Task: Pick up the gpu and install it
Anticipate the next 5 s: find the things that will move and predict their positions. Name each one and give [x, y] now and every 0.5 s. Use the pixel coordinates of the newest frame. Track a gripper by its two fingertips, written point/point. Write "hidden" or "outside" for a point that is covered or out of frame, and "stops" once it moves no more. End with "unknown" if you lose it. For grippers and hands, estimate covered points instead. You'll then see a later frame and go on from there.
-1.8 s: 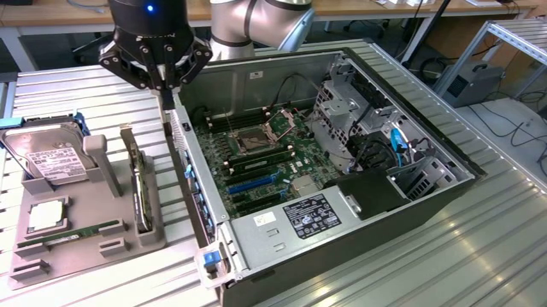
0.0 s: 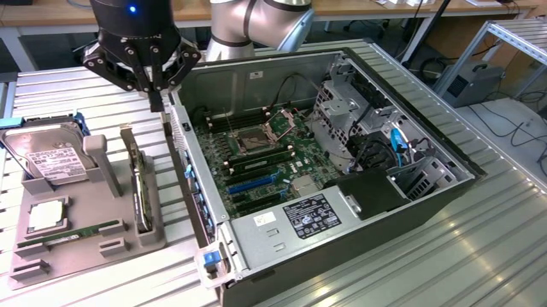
gripper: [158, 107]/[158, 107] [156, 108]/[155, 108] [153, 108]/[153, 108] [151, 109]/[150, 109] [149, 109]/[148, 109] [146, 110]/[146, 110] [143, 110]/[143, 110] [141, 110]/[140, 111] [138, 111]/[138, 111] [136, 111]/[135, 111] [133, 112]/[133, 112]

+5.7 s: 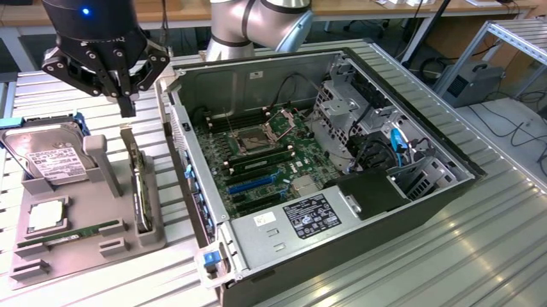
gripper: [129, 113]/[129, 113] [122, 114]/[121, 114] [108, 116]/[107, 116] [101, 120]/[101, 120] [102, 121]/[101, 121] [102, 122]/[101, 122] [102, 123]/[101, 123] stops

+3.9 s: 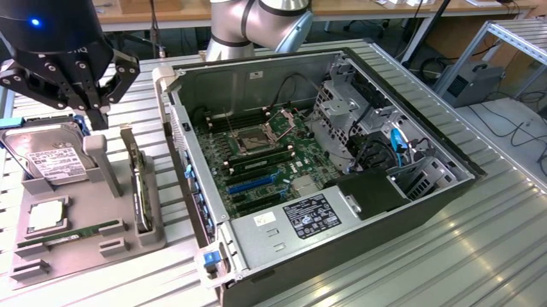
gripper: [102, 125]/[101, 125] [102, 126]/[102, 126] [102, 127]/[102, 127] [102, 128]/[102, 128] [103, 129]/[102, 129] [103, 130]/[102, 130] [103, 131]/[102, 132] [103, 133]/[102, 133] [103, 134]/[103, 134] [104, 136]/[103, 137] [104, 139]/[103, 139]

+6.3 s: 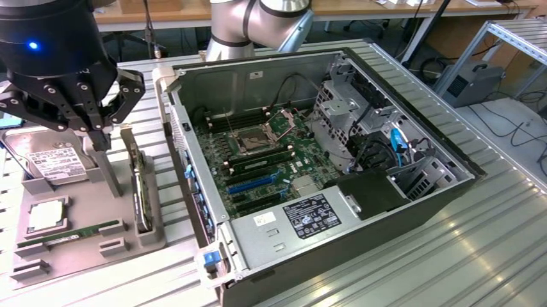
gripper: [105, 145]/[104, 145] [105, 148]/[104, 148] [105, 150]/[105, 150] [106, 153]/[105, 153] [106, 156]/[105, 156] [106, 156]/[105, 157] [106, 156]/[105, 157] [106, 156]/[105, 157] [118, 154]/[93, 159] stops

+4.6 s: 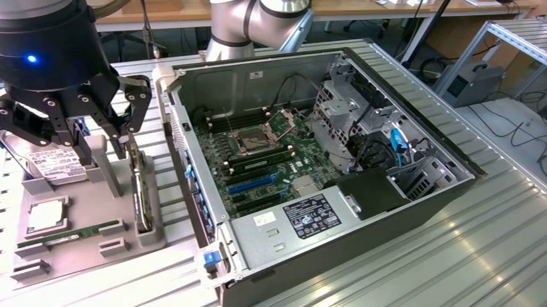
gripper: [121, 153]/[90, 159] [121, 153]/[90, 159] [121, 154]/[90, 160] [122, 156]/[91, 161] [122, 157]/[92, 163] [123, 158]/[92, 164] [123, 159]/[93, 165] [124, 161]/[94, 166] stops

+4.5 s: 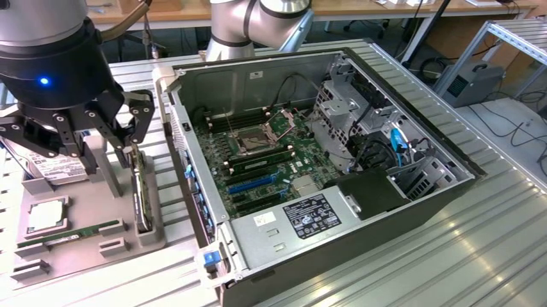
gripper: [125, 163]/[95, 168] [125, 164]/[95, 169] [125, 165]/[96, 170] [126, 166]/[96, 171] [126, 167]/[97, 172] [126, 168]/[97, 173] [127, 169]/[98, 174] stops

